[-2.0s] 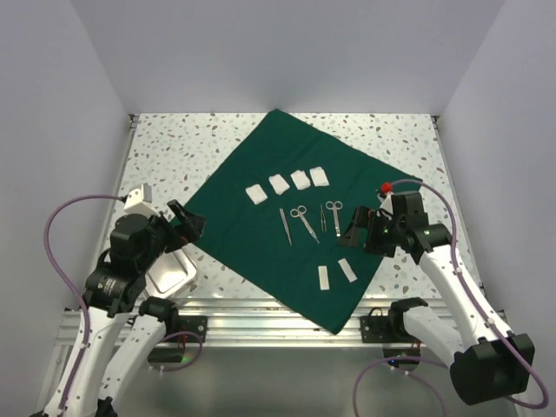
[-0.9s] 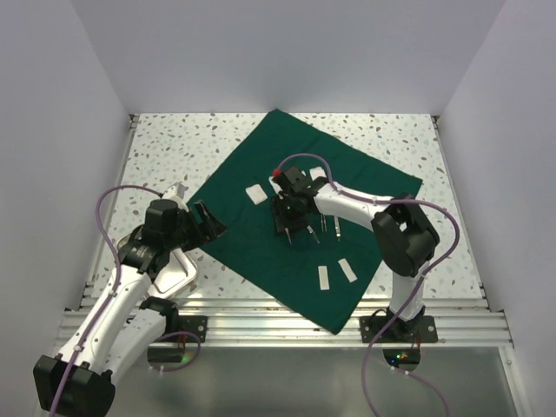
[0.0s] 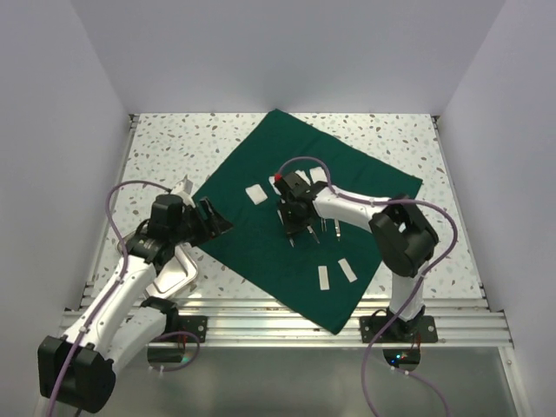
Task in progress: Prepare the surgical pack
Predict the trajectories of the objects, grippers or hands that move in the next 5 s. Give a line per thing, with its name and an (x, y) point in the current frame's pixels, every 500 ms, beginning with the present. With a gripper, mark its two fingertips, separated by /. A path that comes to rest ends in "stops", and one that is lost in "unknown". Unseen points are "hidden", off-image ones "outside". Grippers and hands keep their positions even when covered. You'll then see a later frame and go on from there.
long steel tweezers: (287, 228) (271, 232) (261, 234) (232, 234) (174, 247) (175, 255) stops
short steel tweezers: (323, 218) hidden hidden hidden (323, 218) (323, 218) (323, 218) (323, 218) (323, 218) (318, 219) (284, 221)
left gripper: (233, 225)/(222, 234) (254, 224)/(245, 232) (263, 226)/(257, 231) (234, 227)/(231, 230) (173, 239)/(169, 241) (169, 244)/(164, 247) (177, 238)/(154, 250) (207, 224)/(194, 231) (226, 216)/(214, 223) (246, 220)/(233, 225) (261, 213)/(252, 218)
right gripper: (286, 233)/(291, 232) (269, 235)/(274, 236) (260, 237)/(265, 240) (263, 240)/(278, 242) (283, 232)/(304, 230) (286, 237)/(308, 234) (292, 228)/(313, 226) (307, 218)/(325, 217) (317, 216)/(328, 215) (316, 216)/(322, 215) (282, 217)/(286, 220)

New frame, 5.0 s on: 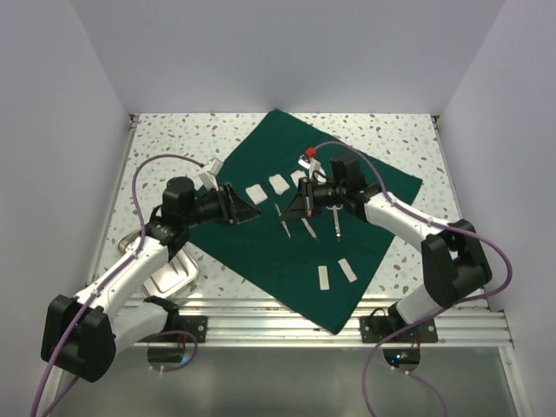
short steel tweezers: (282, 221) (273, 221) (272, 221) (271, 223) (270, 223) (207, 234) (173, 250) (170, 254) stops
left gripper: (261, 213)/(253, 218) (274, 214)/(269, 218) (275, 214)/(270, 217) (272, 212)/(269, 215) (269, 208)/(266, 211) (207, 226)/(203, 229) (171, 243)/(165, 247) (174, 242)/(157, 250) (186, 220)/(170, 233) (201, 217)/(186, 228) (214, 219)/(200, 229)
right gripper: (280, 217)/(284, 220) (272, 215)/(275, 218) (272, 215)/(275, 219) (269, 219)/(275, 223) (268, 221)/(276, 225) (280, 225)/(295, 228) (288, 234)/(306, 233) (291, 233)/(310, 230) (304, 226)/(317, 223) (303, 224)/(313, 222) (302, 222)/(308, 221)

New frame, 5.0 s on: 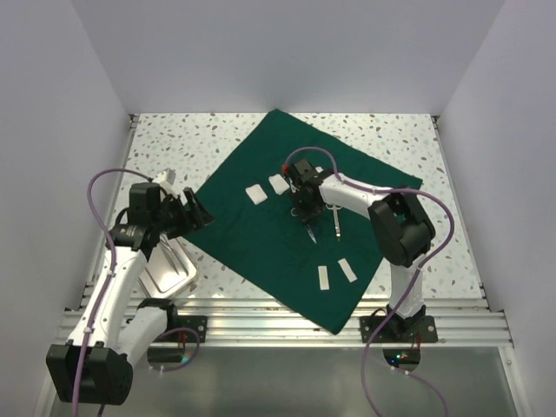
pointed steel scissors: (304, 222) (292, 227) (264, 239) stops
blunt steel scissors: (335, 218) (335, 218) (335, 218) (335, 218) (335, 218) (335, 218) (335, 218) (335, 218) (335, 218) (323, 219) (307, 221)
left gripper: (214, 219)/(199, 229) (241, 218)/(227, 227) (257, 216)/(242, 227) (234, 214)/(221, 226) (231, 219)/(219, 231) (236, 227)/(224, 236) (248, 235)/(235, 242) (247, 229)/(235, 236) (247, 228)/(235, 235) (258, 228)/(246, 236) (273, 228)/(261, 237)
right gripper: (302, 222)/(308, 221) (299, 223)/(304, 222) (288, 231)/(296, 230) (271, 244)/(283, 241) (271, 246)/(280, 243) (272, 242)/(278, 240) (282, 239)/(290, 237) (324, 219)/(342, 217) (332, 229)/(344, 227) (324, 228)/(330, 228) (309, 231)/(314, 230)

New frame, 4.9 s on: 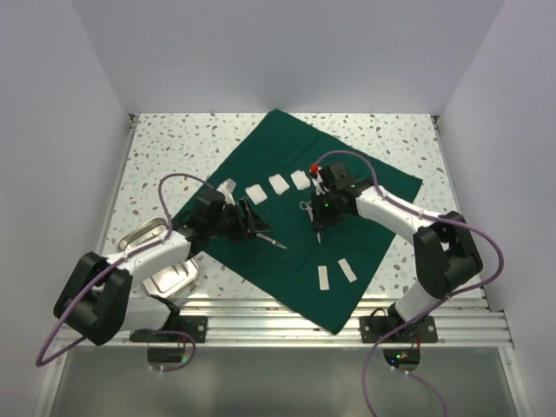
blunt steel scissors: (312, 220) (289, 228) (279, 232) (248, 238) (179, 250) (154, 268) (152, 274) stops
left gripper: (270, 228)/(258, 237) (284, 228)/(274, 236) (278, 227)/(272, 233) (247, 228)/(243, 232) (177, 241)/(173, 244) (165, 242)/(146, 249) (187, 219)/(169, 234) (199, 218)/(183, 232) (208, 222)/(193, 233) (217, 224)/(202, 236) (227, 227)/(211, 238)
right gripper: (314, 229)/(319, 228) (292, 238)/(297, 238) (284, 242)/(293, 241) (277, 246)/(295, 242) (280, 250)/(300, 244) (276, 251)/(296, 244) (269, 245)/(283, 241) (270, 244)/(280, 241) (273, 244)/(280, 241) (276, 247)/(283, 244) (279, 250)/(286, 247)

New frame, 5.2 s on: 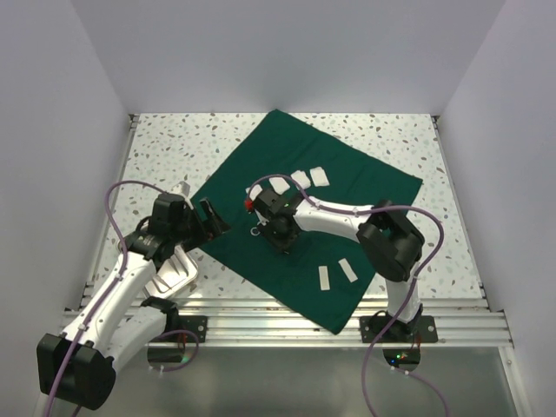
pointed steel scissors: (269, 237) (269, 237) (268, 236) (262, 233) (251, 238) (215, 245) (180, 253) (165, 263) (158, 273) stops
left gripper: (230, 228)/(215, 239) (232, 230)/(216, 241) (242, 242)/(225, 252) (250, 240)/(236, 249) (252, 236)/(240, 245) (215, 242)/(206, 249) (178, 248)/(172, 253) (188, 241)/(178, 246) (214, 229)/(200, 237) (260, 236)/(242, 243) (268, 236)/(249, 242)
right gripper: (280, 251)/(287, 248) (279, 250)/(285, 248) (278, 249)/(284, 247) (272, 247)/(278, 245) (265, 250)/(272, 249) (272, 255)/(283, 252) (279, 259)/(293, 255) (292, 257)/(308, 253) (307, 251)/(323, 247) (323, 268)/(340, 265) (325, 281)/(340, 279)

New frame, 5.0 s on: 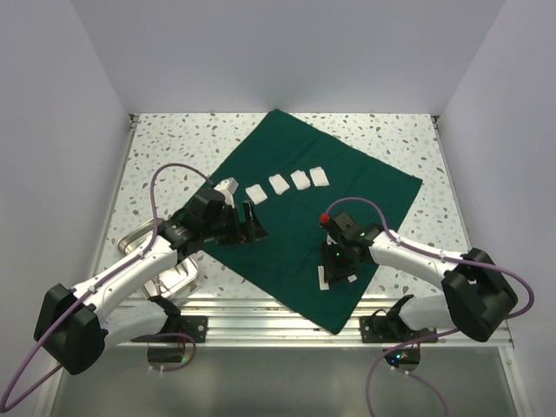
white strip packet: (323, 278) (323, 278) (323, 278) (323, 278) (323, 278) (316, 271) (299, 267) (274, 279) stops
left gripper: (268, 235)/(249, 242) (270, 238)/(251, 244) (270, 238)/(251, 244) (270, 239)/(251, 245) (269, 241)/(250, 248) (273, 247)/(256, 253) (288, 251)/(273, 255) (293, 255)/(281, 259) (276, 247)/(265, 252) (244, 244)/(234, 252) (224, 251)/(214, 259)
right gripper: (326, 281)/(341, 279) (317, 278)/(334, 275) (317, 278)/(332, 275) (318, 279)/(330, 276) (320, 279)/(328, 278) (313, 273)/(320, 272) (296, 268)/(303, 269) (294, 266)/(304, 269) (291, 271)/(303, 273) (281, 279)/(294, 281) (270, 283)/(281, 289)

